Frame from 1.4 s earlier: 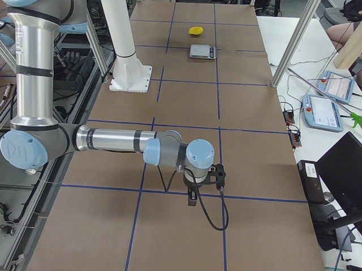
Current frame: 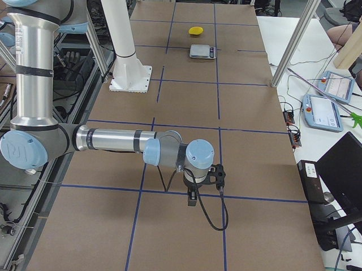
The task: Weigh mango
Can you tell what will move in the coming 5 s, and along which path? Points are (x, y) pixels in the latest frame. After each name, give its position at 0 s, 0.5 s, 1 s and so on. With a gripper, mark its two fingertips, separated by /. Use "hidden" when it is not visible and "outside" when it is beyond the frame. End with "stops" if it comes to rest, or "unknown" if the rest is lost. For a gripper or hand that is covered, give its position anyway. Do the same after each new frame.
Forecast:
yellow mango: (196, 31) (196, 31) (196, 31) (197, 33) (198, 37) (200, 42) (201, 44) stops
right gripper: outside outside outside (200, 37)/(200, 33) (202, 41)/(203, 37) (205, 45)/(205, 42) (208, 44)/(208, 40) (211, 35)/(211, 31) (215, 25)/(215, 21) (210, 6)/(210, 2) outside

